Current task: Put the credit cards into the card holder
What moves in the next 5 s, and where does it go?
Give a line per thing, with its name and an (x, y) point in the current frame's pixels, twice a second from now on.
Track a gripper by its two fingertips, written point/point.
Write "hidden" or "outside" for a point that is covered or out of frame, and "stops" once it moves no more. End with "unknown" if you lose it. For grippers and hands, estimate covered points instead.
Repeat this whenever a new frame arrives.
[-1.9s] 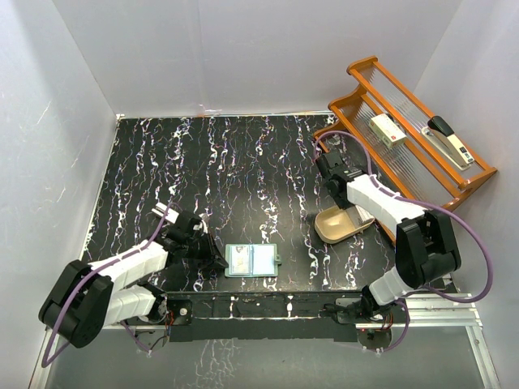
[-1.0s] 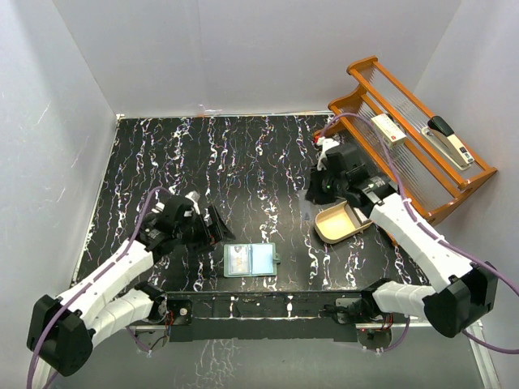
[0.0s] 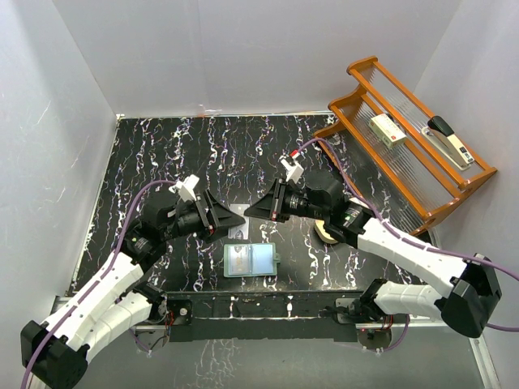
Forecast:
silver printed credit card: (238, 222) (240, 219) (244, 227) (242, 231) (237, 247) (238, 252) (240, 252) (242, 255) (244, 257) stops
robot's left gripper: (235, 230)/(244, 219) (241, 225)/(247, 217) (242, 224)/(242, 224) (241, 228)/(241, 227) (235, 246)/(236, 245) (235, 251)/(236, 250) (238, 250)/(238, 249) (241, 252)/(242, 252) (243, 255)/(243, 255) stops
robot's right gripper: (244, 211)/(245, 212) (247, 208)/(248, 209) (252, 218)/(253, 218) (256, 224)/(266, 225) (269, 238)/(280, 239) (271, 250)/(280, 250) (274, 257)/(281, 256) (274, 257)/(280, 256) (273, 258)/(282, 256) (271, 258)/(279, 256) (271, 257)/(277, 255)

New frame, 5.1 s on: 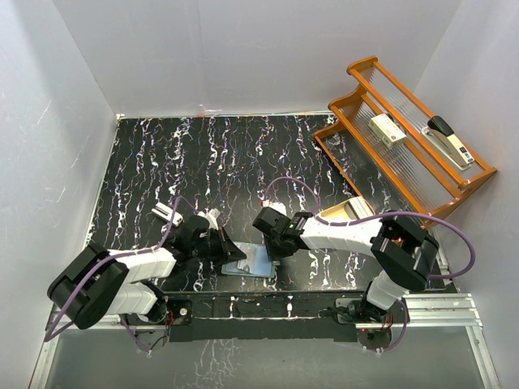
robot's left gripper: (245, 256)/(246, 256) (247, 254)/(248, 254) (248, 257)/(250, 256) (243, 260)/(244, 259) (246, 260)/(247, 260) (247, 259)/(251, 257) (246, 258)/(253, 254) (250, 257)/(255, 255) (251, 255)/(259, 253) (237, 256)/(250, 251) (223, 254)/(236, 246)
robot's right gripper: (271, 257)/(277, 255) (271, 257)/(276, 256) (272, 257)/(276, 256) (271, 256)/(275, 255) (271, 256)/(275, 255) (270, 255)/(276, 253) (275, 257)/(282, 256) (274, 255)/(277, 255) (272, 252)/(276, 251) (273, 250)/(280, 249) (251, 246)/(257, 246)

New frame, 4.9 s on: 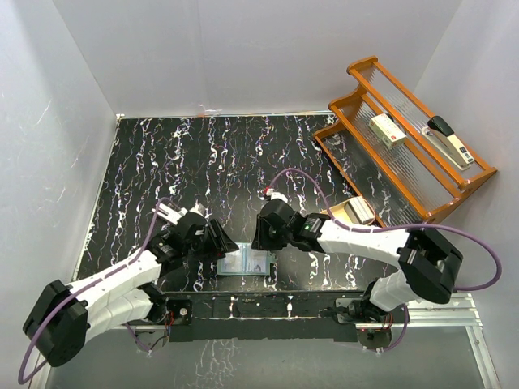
robot's left gripper: (225, 254)/(237, 247) (221, 254)/(231, 245) (221, 256)/(231, 248) (220, 258)/(231, 251) (222, 257)/(232, 250) (223, 257)/(233, 250) (225, 257)/(233, 252) (231, 255)/(237, 250) (237, 256)/(244, 251) (245, 257)/(254, 252) (237, 252)/(251, 248)
robot's right gripper: (253, 246)/(258, 246) (238, 250)/(243, 250) (241, 254)/(243, 253) (241, 254)/(242, 253) (242, 254)/(244, 254) (242, 255)/(244, 254) (242, 255)/(244, 255) (243, 254)/(246, 253) (258, 235)/(266, 234) (294, 207)/(305, 206) (321, 203)/(336, 201)

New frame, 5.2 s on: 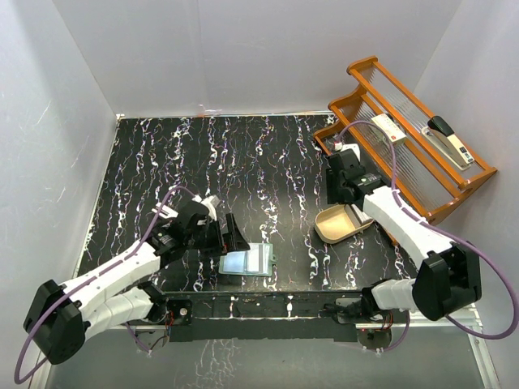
gray card with black stripe: (355, 212) (355, 212) (355, 212) (355, 212) (355, 213) (355, 215) (354, 215) (353, 214) (351, 212) (336, 208) (300, 209)
robot's left gripper: (226, 252)/(249, 247) (215, 253)/(240, 248) (213, 253)/(239, 249) (213, 253)/(239, 249) (213, 253)/(238, 249) (213, 253)/(238, 249) (213, 254)/(239, 249) (211, 256)/(236, 250) (211, 260)/(236, 254) (227, 265)/(244, 260) (235, 249)/(254, 241)
robot's right gripper: (336, 198)/(354, 197) (353, 199)/(374, 197) (349, 204)/(370, 200) (351, 206)/(371, 202) (352, 209)/(372, 204) (354, 209)/(367, 205) (356, 204)/(363, 203) (357, 202)/(359, 201) (355, 199)/(357, 199) (337, 195)/(339, 195) (302, 200)/(304, 200)

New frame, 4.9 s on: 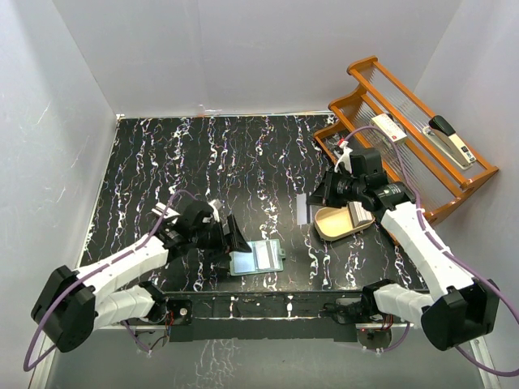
gray card with black stripe: (303, 209) (285, 207) (274, 211) (258, 219) (248, 230) (247, 246) (250, 254) (248, 258) stops
robot's left gripper: (231, 258)/(251, 250) (261, 224)/(267, 215) (269, 213)/(269, 212) (263, 213)/(264, 212) (235, 229)/(236, 229) (241, 243)/(242, 242) (247, 250)/(248, 249) (245, 255)/(246, 254) (246, 256)/(247, 255) stops
robot's right gripper: (307, 200)/(308, 200) (290, 195)/(290, 195) (279, 204)/(279, 205) (278, 204)/(283, 208) (286, 217)/(297, 221) (284, 235)/(298, 237) (273, 247)/(286, 246) (280, 252)/(287, 250) (286, 254)/(289, 253) stops

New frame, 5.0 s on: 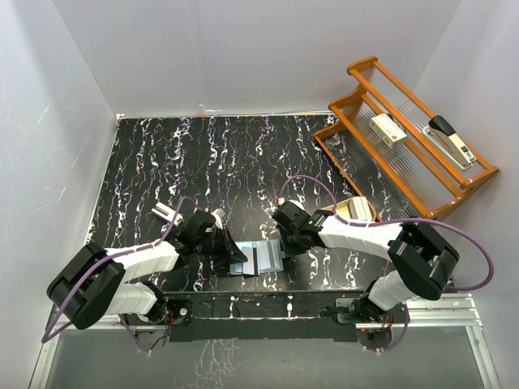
robot's left gripper: (246, 259)/(247, 259) (246, 256)/(247, 256) (247, 254)/(248, 254) (247, 255)/(248, 254) (247, 253)/(248, 252) (248, 254)/(249, 254) (250, 255)/(251, 254) (253, 255)/(254, 255) (254, 254)/(255, 254) (249, 254)/(258, 249) (245, 252)/(256, 247)

